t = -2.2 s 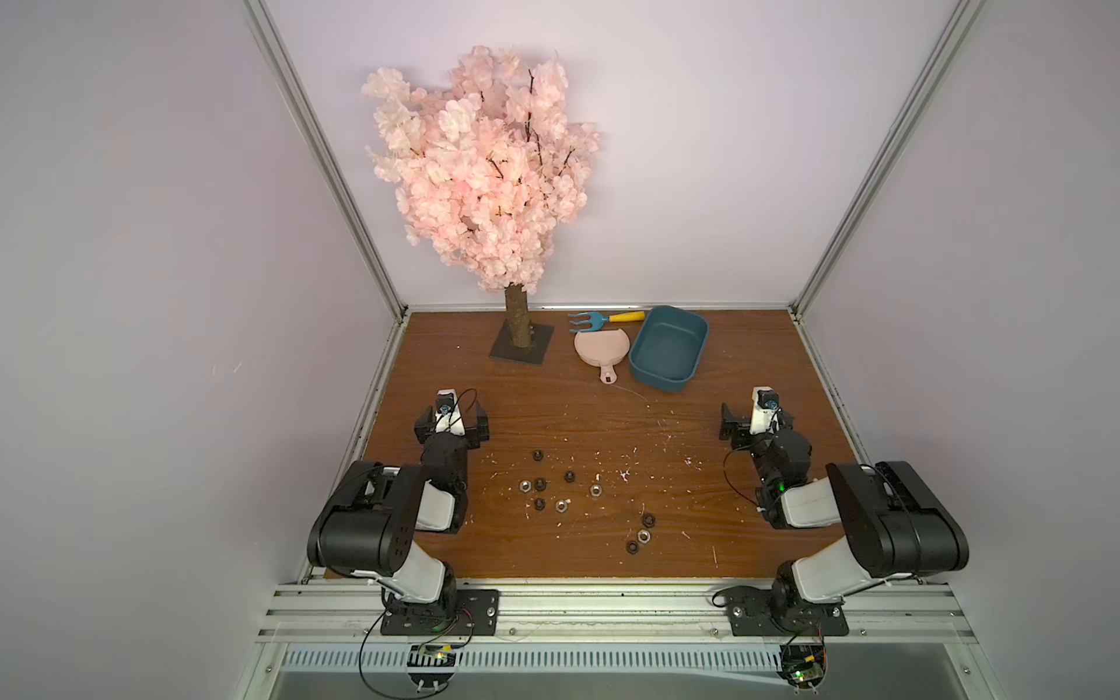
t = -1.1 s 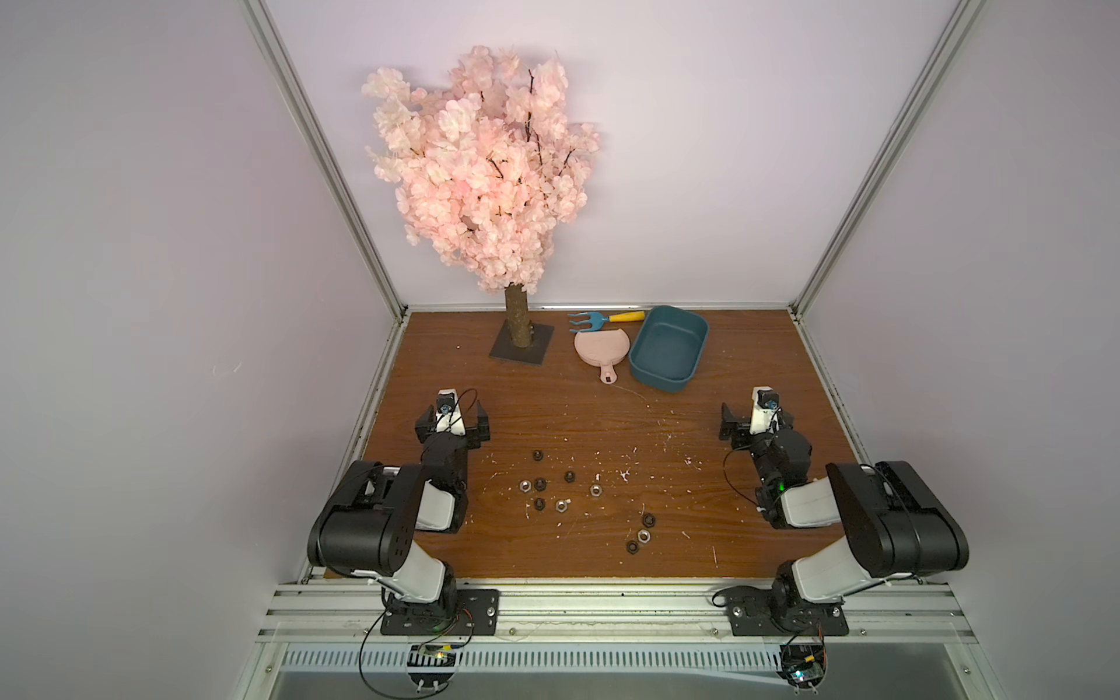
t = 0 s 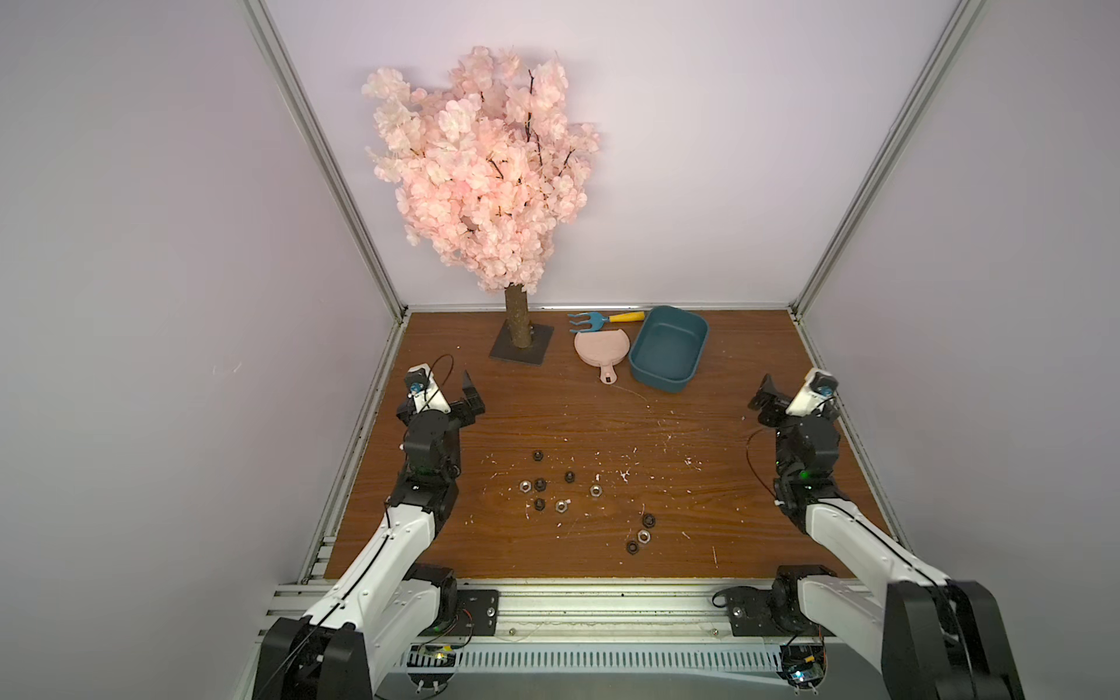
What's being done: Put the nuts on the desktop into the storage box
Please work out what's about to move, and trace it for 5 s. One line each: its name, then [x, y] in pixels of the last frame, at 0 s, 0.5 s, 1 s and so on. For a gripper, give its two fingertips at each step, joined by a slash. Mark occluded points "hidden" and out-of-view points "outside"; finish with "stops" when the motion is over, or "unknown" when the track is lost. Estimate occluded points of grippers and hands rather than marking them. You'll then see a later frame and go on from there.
teal storage box: [669, 346] [669, 346] [669, 346] [668, 351] [666, 369] [656, 402] [635, 427] stops
left gripper: [409, 390]/[467, 371] [462, 399]/[512, 385] [551, 420]/[593, 416] [551, 428]/[591, 425] [549, 432]/[588, 430] [545, 435]/[584, 432] [532, 446]/[566, 441] [525, 453]/[555, 448] stops
right gripper: [767, 374]/[823, 397] [760, 367]/[795, 392] [686, 373]/[703, 385] [666, 367]/[686, 382] [673, 386]/[690, 396] [679, 418]/[693, 423] [668, 431]/[681, 437] [674, 401]/[689, 415] [648, 426]/[668, 440] [621, 450]/[647, 464] [611, 459]/[640, 473]

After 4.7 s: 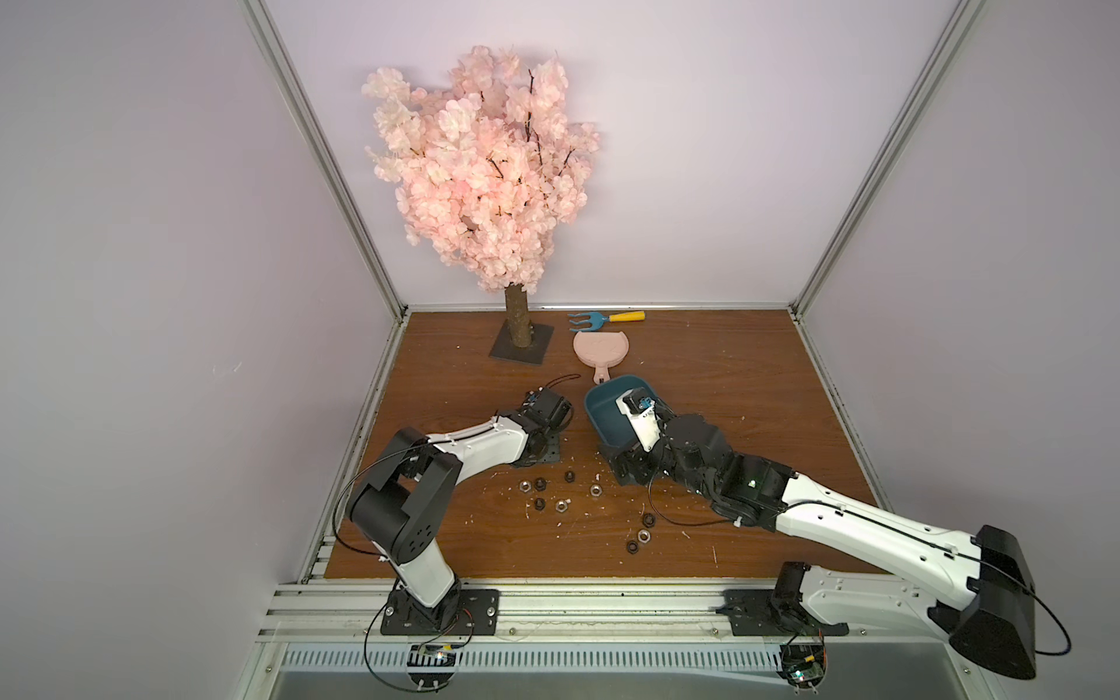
left gripper: [529, 457]/[553, 453] [529, 457]/[551, 453] [530, 457]/[549, 455] [532, 457]/[546, 455] [534, 456]/[548, 455] [537, 455]/[551, 455] [547, 441]/[560, 441] [572, 416]/[584, 416] [609, 398]/[621, 398] [620, 399]/[632, 399] [619, 401]/[632, 401]
right gripper: [611, 460]/[639, 474] [611, 459]/[641, 473] [614, 457]/[642, 471] [614, 455]/[642, 469] [607, 457]/[637, 481] [600, 460]/[633, 493] [610, 465]/[639, 496] [625, 445]/[648, 475] [642, 430]/[660, 459] [652, 435]/[669, 462] [653, 434]/[670, 462]

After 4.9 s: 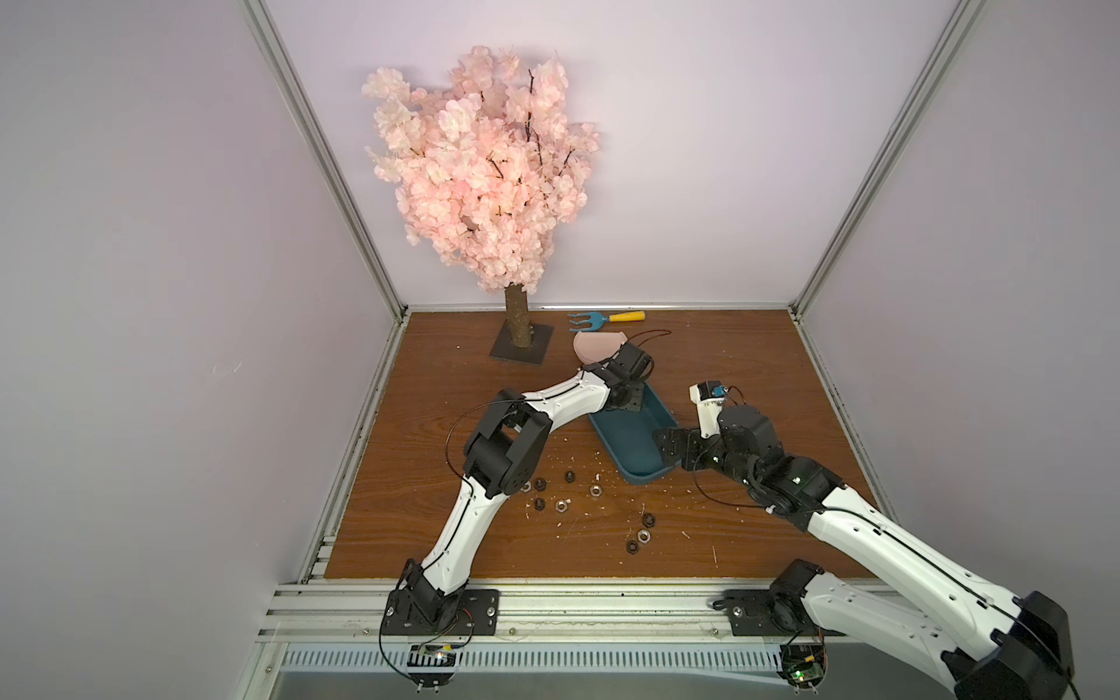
left gripper: [619, 401]/[632, 401] [614, 401]/[637, 402] [590, 397]/[616, 397] [540, 414]/[564, 400] [479, 465]/[508, 437] [466, 499]/[499, 457] [476, 503]/[506, 453] [471, 503]/[500, 451] [459, 507]/[490, 453] [470, 496]/[504, 451] [548, 477]/[578, 449]
right gripper: [655, 434]/[670, 462] [646, 436]/[665, 462] [612, 460]/[637, 483] [574, 480]/[600, 503] [544, 489]/[568, 511] [531, 489]/[552, 508] [531, 484]/[548, 496] [533, 481]/[547, 490] [534, 481]/[546, 488] [558, 451]/[569, 459] [605, 422]/[616, 430]

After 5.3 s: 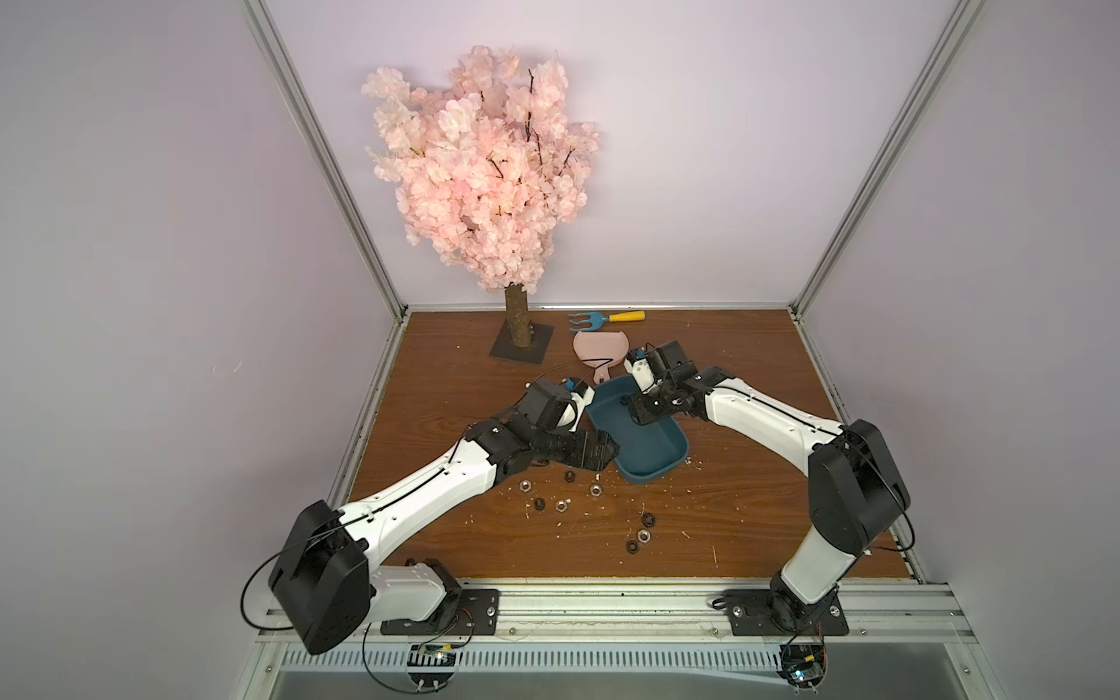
left gripper: [590, 467]/[618, 448] [599, 467]/[625, 443] [593, 474]/[620, 447] [583, 473]/[610, 446] [561, 463]/[589, 442] [530, 477]/[558, 465] [517, 489]/[544, 481] [516, 490]/[538, 486] [519, 488]/[533, 485] [526, 481]/[538, 478] [554, 463]/[563, 457]
right gripper: [630, 406]/[641, 415] [634, 407]/[644, 415] [627, 407]/[639, 415] [624, 405]/[639, 414] [619, 409]/[635, 421] [597, 443]/[619, 460] [587, 484]/[621, 510] [585, 496]/[623, 521] [585, 495]/[623, 520] [593, 479]/[611, 518] [611, 454]/[595, 508]

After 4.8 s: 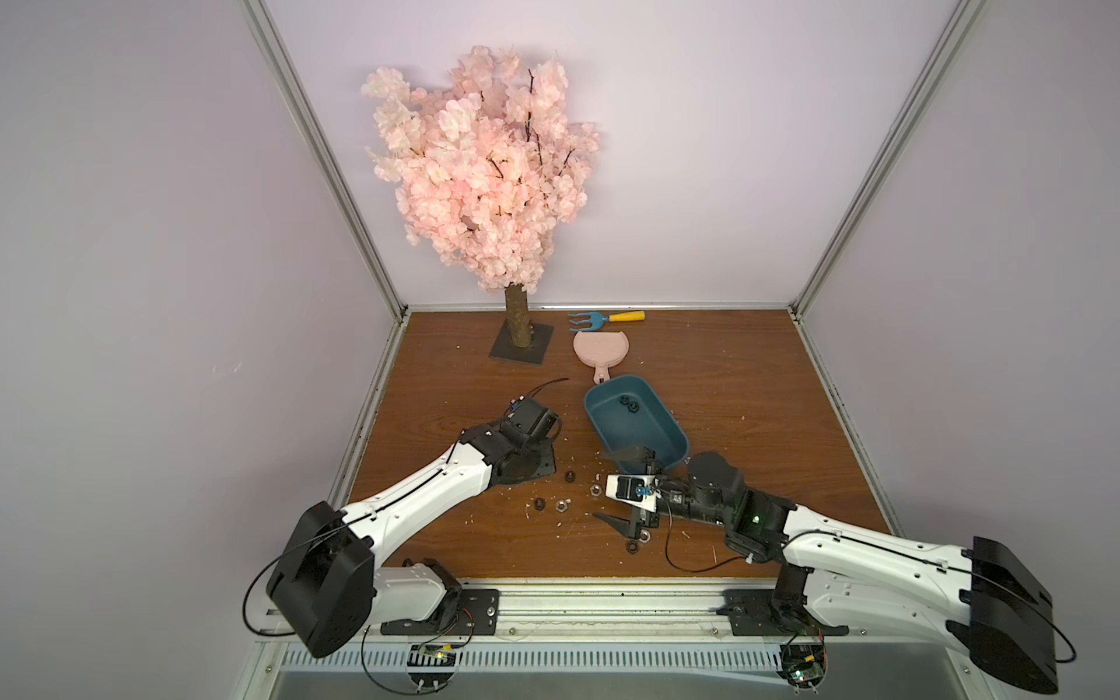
left gripper: [535, 471]/[548, 467] [583, 452]/[586, 443] [611, 469]/[611, 460] [613, 469]/[613, 460] [614, 473]/[614, 464] [613, 483]/[614, 461] [601, 467]/[603, 441] [573, 472]/[590, 440] [563, 483]/[586, 455] [577, 504]/[605, 476] [577, 500]/[610, 470]
right gripper: [605, 455]/[593, 514] [619, 452]/[597, 499] [621, 448]/[600, 492] [618, 453]/[613, 485] [614, 462]/[613, 474] [608, 465]/[607, 476] [603, 449]/[605, 459] [616, 422]/[622, 431] [628, 422]/[639, 427] [630, 415]/[642, 418] [631, 415]/[644, 417]

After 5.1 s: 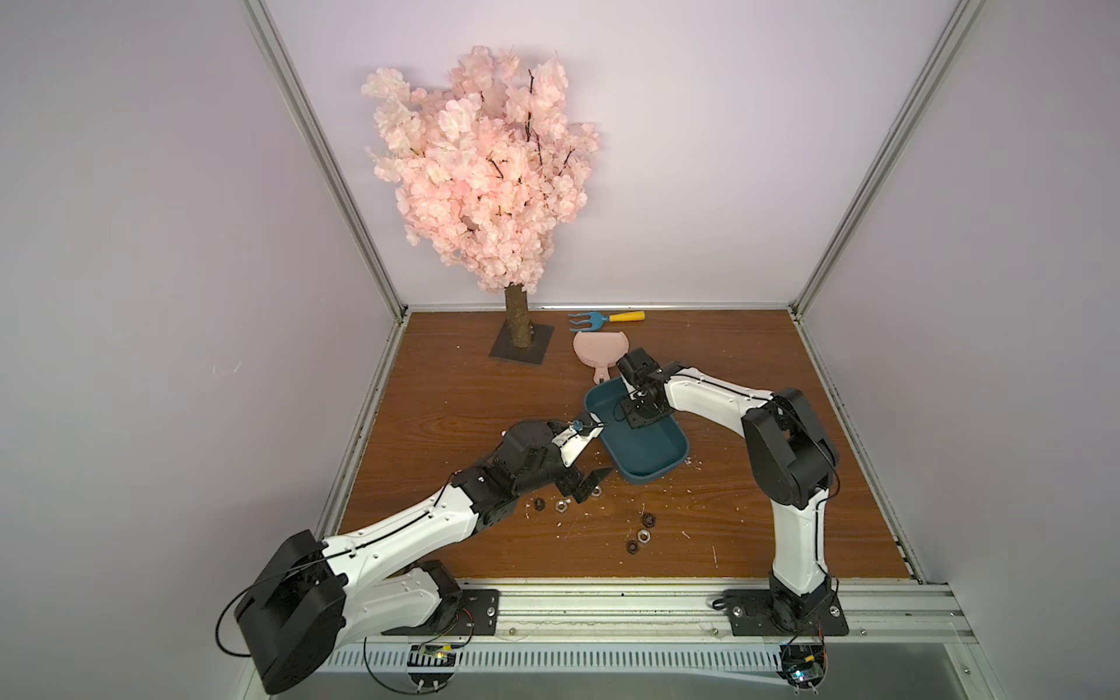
black nut: [539, 504] [539, 504] [539, 504] [539, 504] hidden hidden hidden hidden hidden [610, 472] [619, 478]
left gripper: [577, 499]/[611, 469] [585, 494]/[616, 469] [579, 492]/[609, 466] [558, 478]/[588, 457] [535, 502]/[563, 497] [531, 506]/[558, 502] [530, 506]/[551, 504] [533, 506]/[546, 502] [556, 483]/[567, 478] [610, 476]/[609, 467] [619, 481]/[618, 473]
right gripper: [632, 415]/[644, 416] [630, 416]/[647, 416] [630, 415]/[647, 415] [625, 397]/[644, 415] [630, 413]/[658, 448] [625, 440]/[624, 487] [622, 455]/[605, 508] [624, 452]/[607, 500] [640, 453]/[615, 503] [639, 464]/[622, 518] [635, 467]/[623, 511]

